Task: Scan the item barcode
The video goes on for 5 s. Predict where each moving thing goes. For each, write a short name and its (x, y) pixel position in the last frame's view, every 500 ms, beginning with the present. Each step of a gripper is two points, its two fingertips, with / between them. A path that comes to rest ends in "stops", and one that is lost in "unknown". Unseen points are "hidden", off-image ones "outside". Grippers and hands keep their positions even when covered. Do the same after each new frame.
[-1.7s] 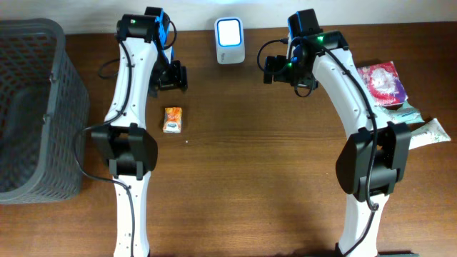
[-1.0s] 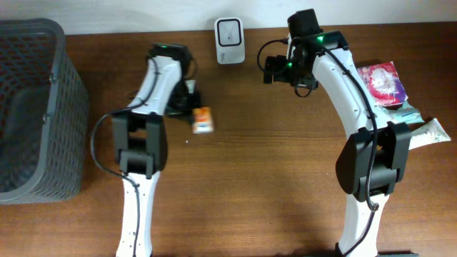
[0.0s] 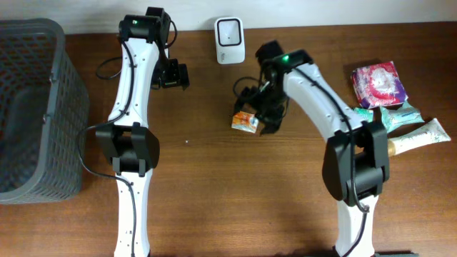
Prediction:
small orange packet: (245, 121) (249, 116) (252, 111) (251, 111) (248, 104) (247, 93) (234, 98) (236, 62) (239, 25) (237, 27) hidden
robot's right gripper: (236, 117)/(258, 133) (248, 125)/(252, 130) (249, 106)/(270, 119) (253, 105)/(261, 116) (250, 113)/(250, 113) (253, 86)/(253, 86) (234, 96)/(234, 96) (248, 82)/(248, 82) (235, 18)/(235, 18) (233, 27)/(233, 27) (392, 52)/(392, 52)

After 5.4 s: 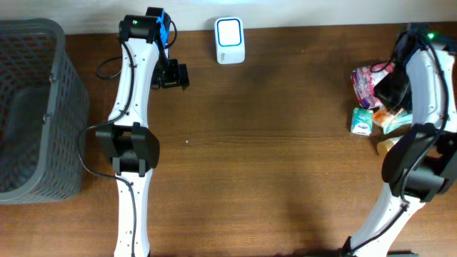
small orange packet: (387, 116) (386, 129) stops
robot's right gripper: (391, 112)/(392, 112) (388, 101)/(423, 122) (350, 153)/(394, 170) (333, 161)/(375, 174) (334, 157)/(373, 163) (334, 170)/(376, 165) (314, 162)/(353, 152) (317, 157)/(355, 150) (323, 156)/(360, 153) stops

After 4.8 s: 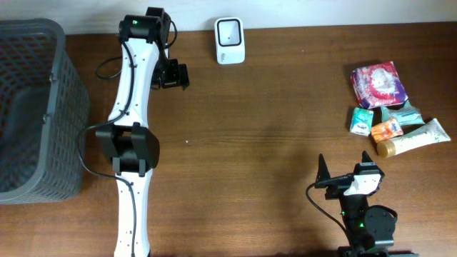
robot's left gripper: (150, 95)/(183, 89) (158, 87)/(192, 82) (107, 162)/(152, 156) (99, 189)/(139, 178) (109, 165)/(148, 161) stops

